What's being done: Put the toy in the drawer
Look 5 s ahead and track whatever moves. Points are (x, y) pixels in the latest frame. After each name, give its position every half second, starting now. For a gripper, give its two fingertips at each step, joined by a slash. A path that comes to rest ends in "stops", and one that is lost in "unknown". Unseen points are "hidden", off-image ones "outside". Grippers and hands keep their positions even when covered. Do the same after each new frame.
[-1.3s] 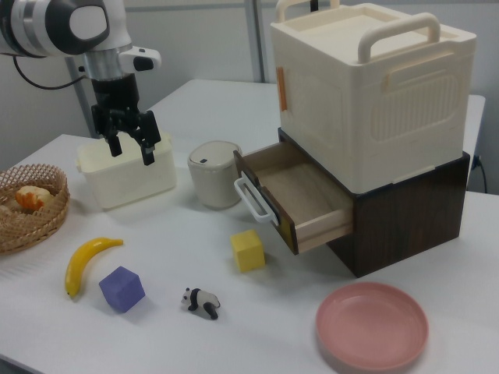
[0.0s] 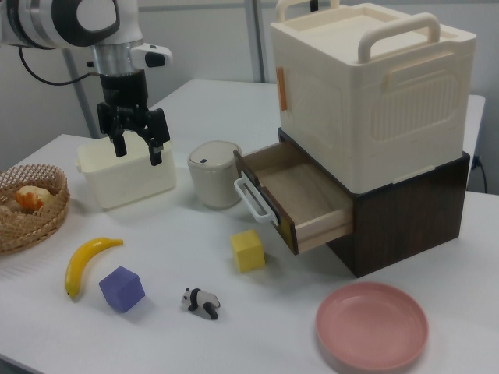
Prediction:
gripper: (156, 163)/(124, 156) (160, 172)/(125, 166) (166, 188)/(128, 184) (155, 203)/(117, 201) (166, 203)/(125, 203) (177, 223)/(134, 227) (193, 254)/(153, 263) (212, 270)/(175, 281) (220, 287)/(185, 298) (217, 295)/(190, 304) (216, 295)/(193, 303)

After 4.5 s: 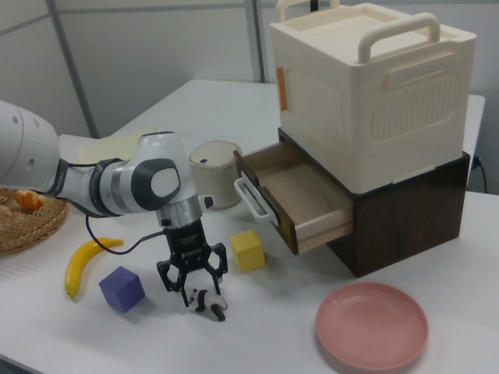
black and white panda toy: (208, 303) (210, 302) (208, 257) (207, 209) (234, 199) (261, 190) (283, 185) (292, 190) (296, 192) stops
gripper: (218, 294)/(189, 304) (216, 295)/(193, 303) (223, 276)/(200, 284) (214, 204)/(191, 211) (230, 161)/(207, 169) (277, 168)/(256, 174) (294, 179)/(273, 185) (300, 178)/(273, 183) (276, 161)/(242, 164) (210, 153)/(177, 149) (198, 157)/(168, 149)

